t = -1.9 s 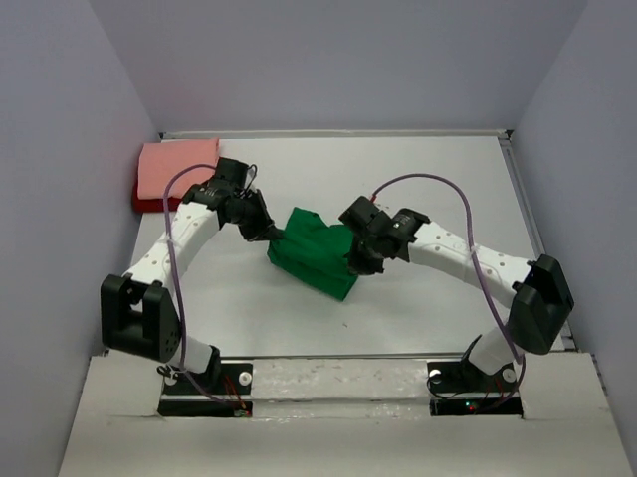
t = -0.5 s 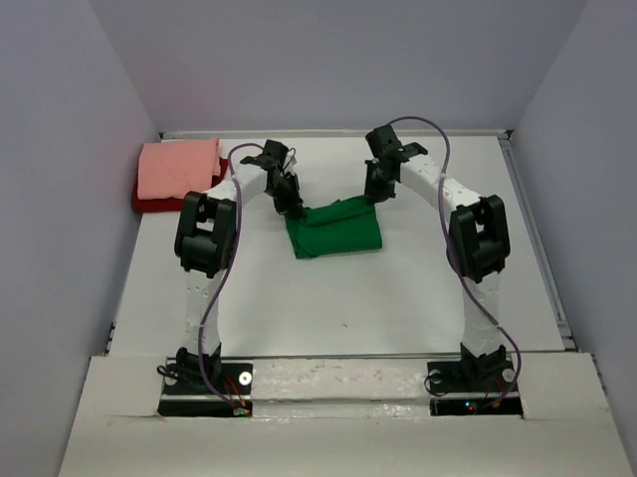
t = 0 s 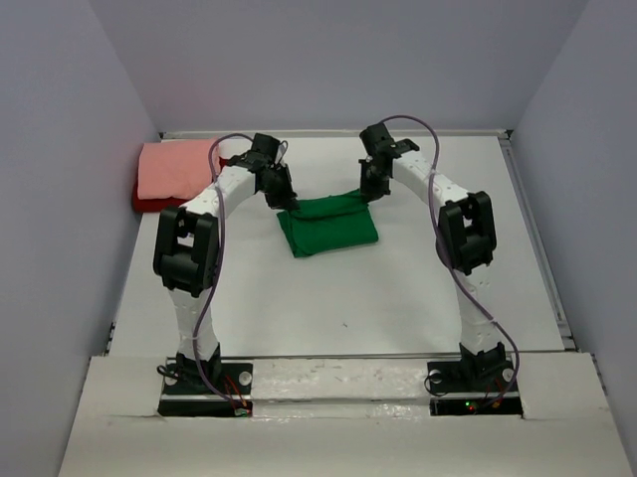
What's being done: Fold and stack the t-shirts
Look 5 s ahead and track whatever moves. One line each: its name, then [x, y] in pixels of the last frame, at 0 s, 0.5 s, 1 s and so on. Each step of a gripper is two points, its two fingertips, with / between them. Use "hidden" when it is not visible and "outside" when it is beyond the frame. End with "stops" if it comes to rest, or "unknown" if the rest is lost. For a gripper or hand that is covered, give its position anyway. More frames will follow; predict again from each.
green t-shirt: [329, 225] [329, 220] [327, 219] [325, 220] [325, 220] [325, 220] [325, 220] [327, 226] [337, 246] [344, 253] [350, 260]
robot's left gripper: [297, 208]/[297, 208] [296, 215]/[296, 215] [270, 229]/[296, 216] [262, 206]/[291, 193] [276, 202]/[298, 195] [283, 202]/[302, 197] [282, 194]/[302, 189] [273, 193]/[294, 187] [273, 191]/[295, 185] [275, 192]/[296, 186] [274, 196]/[296, 190]
robot's right gripper: [368, 200]/[368, 200] [364, 186]/[364, 186] [368, 187]/[387, 187] [372, 194]/[373, 194] [352, 225]/[352, 225] [329, 203]/[329, 203] [329, 233]/[329, 233] [332, 245]/[332, 245] [349, 269]/[349, 269] [351, 285]/[351, 285] [341, 256]/[362, 255]

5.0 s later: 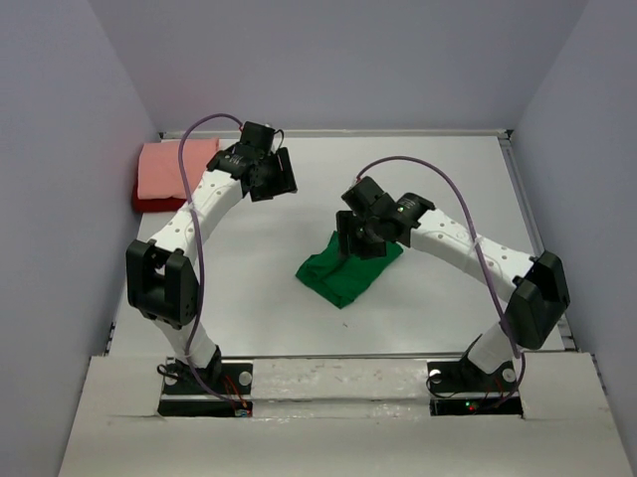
green t-shirt: [350, 260] [350, 260] [350, 260] [350, 260] [344, 265] [336, 270] stops
robot's left gripper: [274, 196]/[296, 190] [273, 207]/[295, 201] [326, 238]/[326, 238] [346, 249]/[346, 249] [348, 223]/[348, 223] [337, 222]/[337, 222] [300, 252]/[310, 250] [306, 250]/[312, 249] [299, 263]/[305, 261] [295, 265]/[301, 264] [287, 265]/[294, 263]
robot's right gripper: [341, 256]/[362, 255] [350, 230]/[368, 231] [394, 220]/[394, 220] [394, 241]/[394, 241] [390, 253]/[390, 253] [380, 270]/[380, 270] [381, 250]/[401, 251] [372, 235]/[385, 236] [368, 233]/[380, 234] [371, 248]/[382, 249] [371, 248]/[382, 249]

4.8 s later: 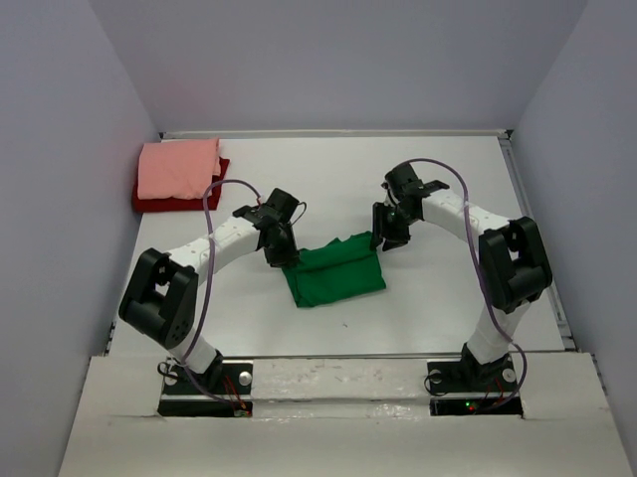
robot's left gripper: [289, 266]/[296, 264] [289, 265]/[296, 263] [297, 265]/[297, 265] [297, 265]/[297, 265] [294, 260]/[294, 260] [293, 251]/[293, 251] [292, 246]/[292, 246] [282, 247]/[282, 247] [281, 242]/[281, 242] [262, 238]/[287, 230] [260, 234]/[277, 228]
robot's right gripper: [371, 248]/[382, 249] [372, 247]/[382, 248] [371, 244]/[380, 244] [373, 244]/[374, 244] [372, 242]/[372, 242] [369, 224]/[369, 224] [365, 227]/[365, 227] [358, 216]/[358, 216] [356, 215]/[358, 215] [357, 208]/[368, 207] [373, 224]/[381, 223]

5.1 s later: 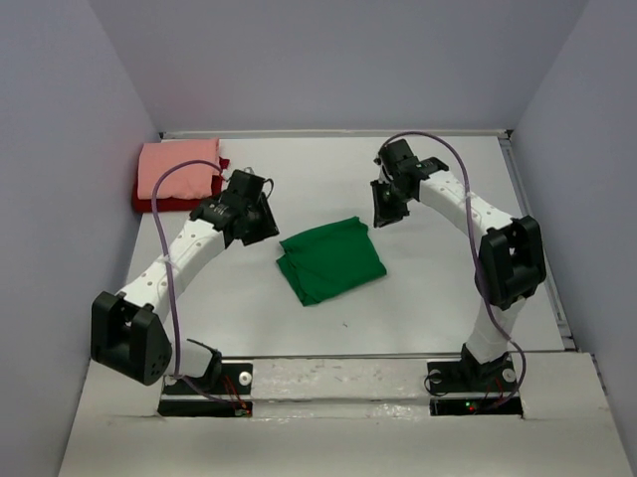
green t-shirt: [331, 261] [331, 261] [331, 261] [331, 259] [330, 253] [327, 250] stops
robot's left gripper: [264, 237]/[275, 233] [293, 259]/[293, 259] [315, 251]/[315, 251] [321, 247]/[321, 247] [326, 239]/[326, 239] [326, 234]/[326, 234] [308, 234]/[320, 232] [289, 206]/[307, 203] [253, 251]/[271, 238] [272, 261]/[283, 248] [266, 254]/[280, 240]
robot's right gripper: [375, 225]/[377, 225] [369, 236]/[369, 236] [366, 246]/[366, 246] [369, 255]/[369, 255] [368, 276]/[368, 276] [360, 277]/[360, 277] [361, 272]/[361, 272] [360, 245]/[364, 244] [367, 222]/[379, 221] stops

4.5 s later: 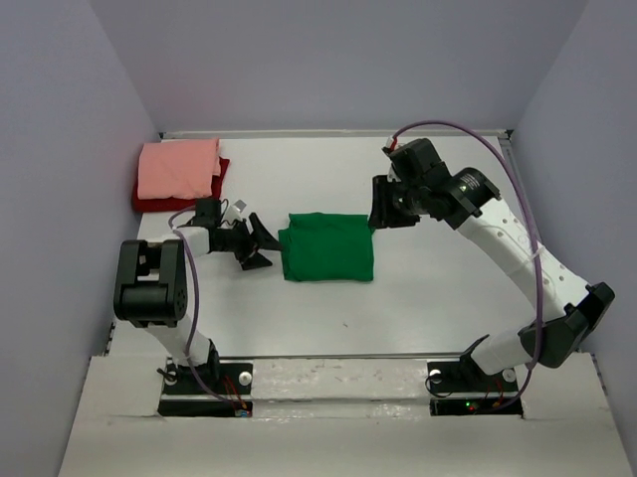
green t-shirt: [326, 247] [327, 247] [327, 247] [327, 247] [328, 247] [342, 250] [331, 237] [314, 214] [284, 189] [269, 178] [253, 170]
robot's left gripper: [272, 262]/[283, 248] [266, 254]/[280, 240] [281, 251]/[296, 240] [274, 248]/[293, 238] [289, 245]/[306, 236] [310, 248]/[310, 248] [302, 229]/[302, 229] [288, 201]/[288, 201] [260, 169]/[260, 169] [249, 164]/[249, 164] [241, 156]/[241, 156]
robot's right gripper: [371, 222]/[383, 221] [370, 221]/[382, 220] [392, 214]/[402, 216] [395, 207]/[405, 209] [395, 200]/[405, 202] [394, 196]/[403, 198] [389, 212]/[398, 214] [389, 223]/[397, 224] [389, 223]/[397, 224] [389, 228]/[397, 229] [381, 238]/[389, 238]

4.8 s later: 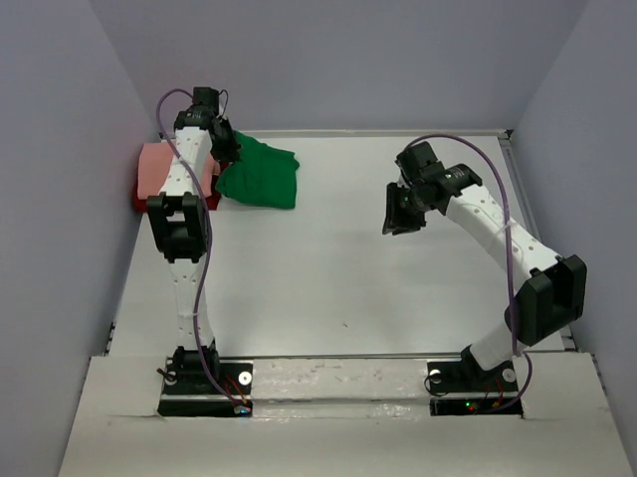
green t-shirt: [257, 173] [245, 163] [232, 154] [222, 148] [219, 148] [219, 148] [217, 146] [205, 143] [191, 139] [184, 143] [182, 152]
robot's left gripper: [240, 159]/[240, 159] [238, 144]/[238, 144] [220, 137]/[220, 137] [207, 128]/[207, 128] [207, 131]/[207, 131] [204, 134]/[204, 134] [201, 127]/[201, 127] [180, 127]/[180, 127] [158, 129]/[158, 129] [144, 131]/[144, 131] [145, 152]/[145, 152]
robot's right gripper: [384, 231]/[392, 232] [382, 240]/[390, 240] [383, 243]/[391, 243] [384, 248]/[392, 248] [382, 251]/[390, 251] [381, 253]/[388, 253] [378, 256]/[385, 257] [376, 261]/[383, 261] [374, 262]/[381, 262] [372, 263]/[379, 263] [370, 257]/[378, 257]

